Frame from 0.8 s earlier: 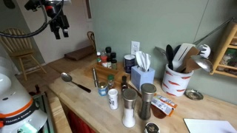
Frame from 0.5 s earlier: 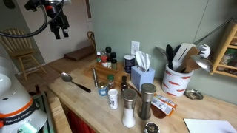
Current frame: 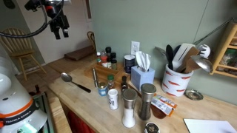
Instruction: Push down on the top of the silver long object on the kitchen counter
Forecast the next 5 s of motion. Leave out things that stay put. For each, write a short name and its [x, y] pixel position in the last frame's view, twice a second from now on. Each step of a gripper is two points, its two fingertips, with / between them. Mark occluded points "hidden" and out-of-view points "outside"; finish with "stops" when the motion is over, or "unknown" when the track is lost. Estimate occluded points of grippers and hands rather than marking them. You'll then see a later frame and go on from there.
gripper: [67, 37]/[60, 39] [76, 40]/[69, 40] [88, 48]/[83, 47] [92, 57]/[92, 56] [91, 62]/[91, 62] [91, 62]/[91, 62] [93, 65]/[93, 65] [93, 67]/[93, 67] [94, 68]/[94, 68] stops

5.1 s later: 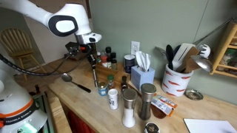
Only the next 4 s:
gripper: [94, 69]/[94, 69] [95, 70]/[95, 70] [95, 70]/[95, 70] [96, 70]/[96, 70] [96, 70]/[96, 69] [94, 69]/[94, 69] [91, 69]/[91, 69] [91, 68]/[91, 68] [90, 65]/[89, 64]

